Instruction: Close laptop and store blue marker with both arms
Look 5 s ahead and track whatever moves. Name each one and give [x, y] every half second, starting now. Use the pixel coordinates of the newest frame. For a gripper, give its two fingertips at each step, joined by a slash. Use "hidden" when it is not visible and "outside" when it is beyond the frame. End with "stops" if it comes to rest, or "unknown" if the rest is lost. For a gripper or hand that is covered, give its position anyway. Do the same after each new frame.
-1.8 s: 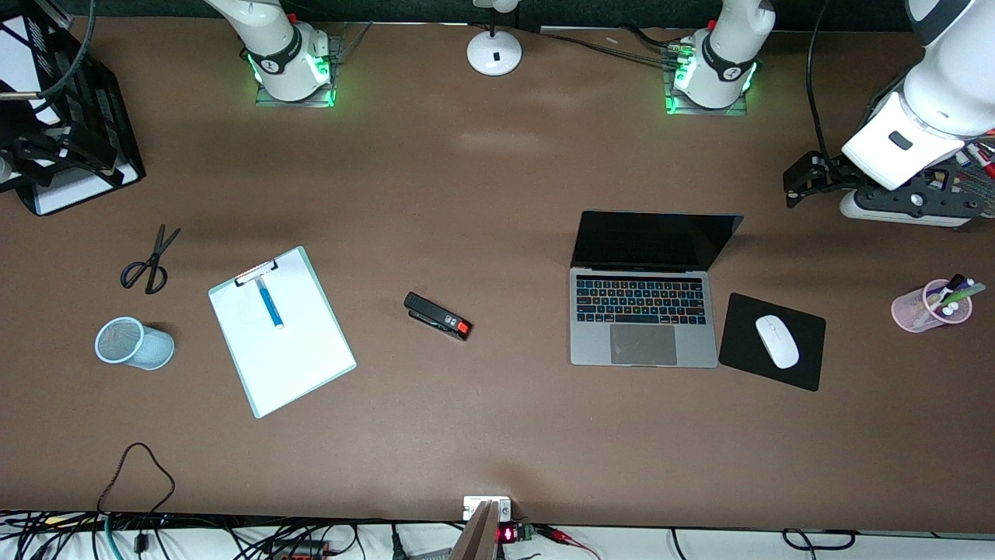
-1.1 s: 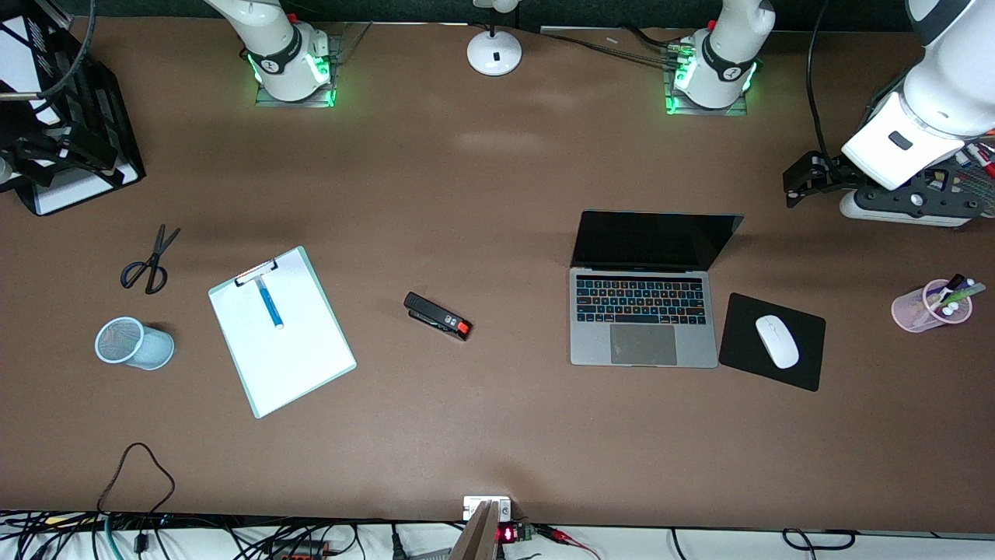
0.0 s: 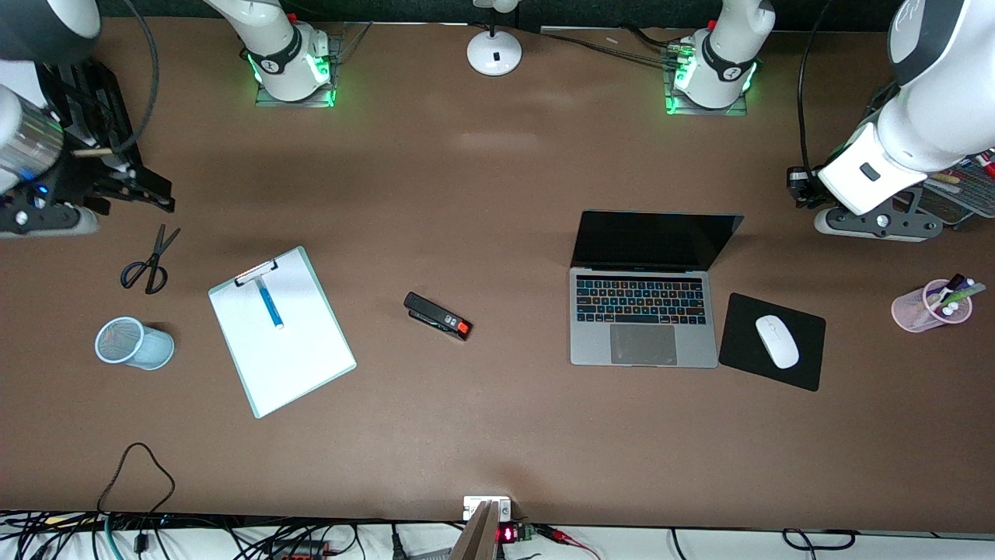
silver laptop: [647, 288] [647, 288] [647, 288] [647, 288] [647, 288] [647, 290] [646, 295] [645, 301] [644, 308] stops
robot's left gripper: [795, 202]/[807, 203] [764, 181]/[767, 181] [703, 174]/[706, 174] [676, 191]/[678, 191] [672, 205]/[673, 205] [667, 218]/[667, 218] [664, 226]/[665, 226] [657, 241]/[658, 241] [656, 252]/[657, 252] [654, 265]/[655, 265] [661, 280]/[661, 280]
robot's right gripper: [111, 207]/[170, 205] [150, 244]/[204, 235] [181, 274]/[229, 256] [205, 299]/[246, 274] [227, 311]/[261, 286] [251, 310]/[277, 289] [260, 314]/[282, 295] [262, 314]/[282, 297] [263, 315]/[280, 301] [268, 314]/[274, 309] [259, 322]/[266, 317]

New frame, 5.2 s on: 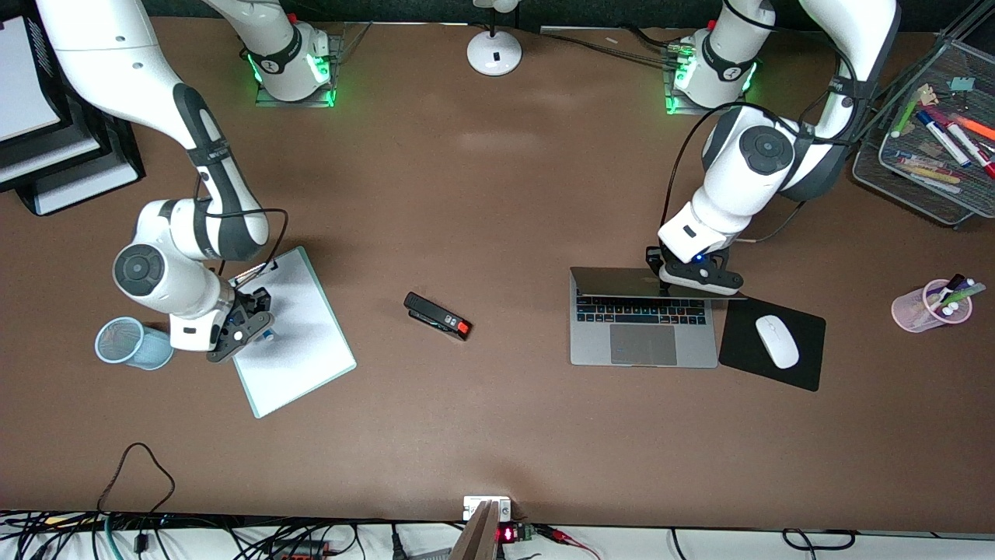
blue marker: [258, 314] [235, 318] [196, 319] [152, 311] [116, 302] [90, 306] [79, 311] [90, 319] [101, 326] [110, 328] [118, 331]
robot's left gripper: [660, 284]/[661, 284] [656, 295]/[656, 295] [656, 308]/[657, 308] [654, 321]/[654, 321] [648, 331]/[649, 331] [644, 334]/[645, 334] [647, 339]/[647, 339] [667, 327]/[667, 327] [699, 290]/[699, 290] [713, 250]/[737, 255] [709, 233]/[764, 246]
robot's right gripper: [255, 324]/[261, 319] [235, 323]/[242, 318] [201, 320]/[207, 313] [158, 315]/[162, 307] [130, 307]/[134, 298] [104, 308]/[108, 299] [103, 318]/[108, 309] [106, 324]/[110, 315] [116, 331]/[121, 322] [123, 333]/[128, 325] [127, 333]/[132, 325]

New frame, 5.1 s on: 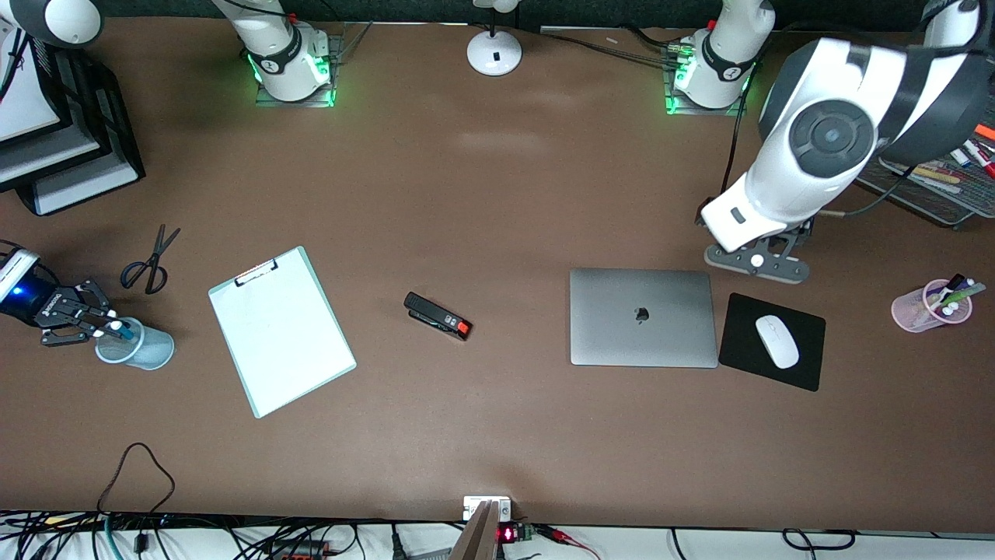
robot's left gripper: [711, 229]/[766, 241] [738, 204]/[797, 217] [788, 199]/[851, 210] [815, 207]/[881, 215] stops
robot's right gripper: [126, 333]/[131, 325] [110, 341]/[128, 313] [92, 347]/[119, 304] [84, 343]/[108, 296] [75, 334]/[100, 284] [66, 320]/[97, 269] [77, 296]/[117, 248] [93, 267]/[141, 225] [128, 229]/[182, 200] [144, 199]/[204, 182] [110, 185]/[171, 174]

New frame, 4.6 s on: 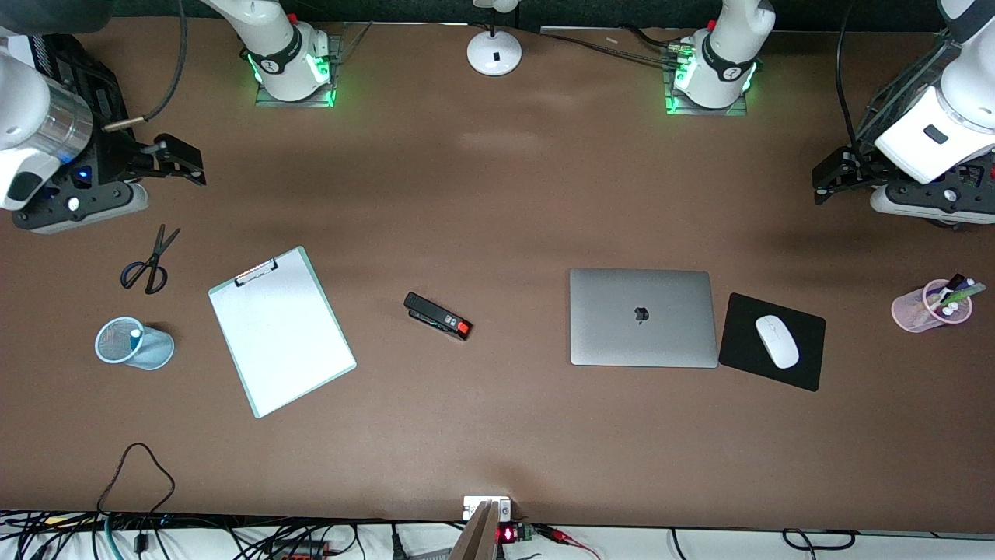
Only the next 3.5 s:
robot's right gripper: [141, 194]/[201, 178] [105, 185]/[167, 174] [81, 195]/[145, 187] [74, 194]/[139, 188] [70, 191]/[133, 186] [75, 190]/[139, 189] stops

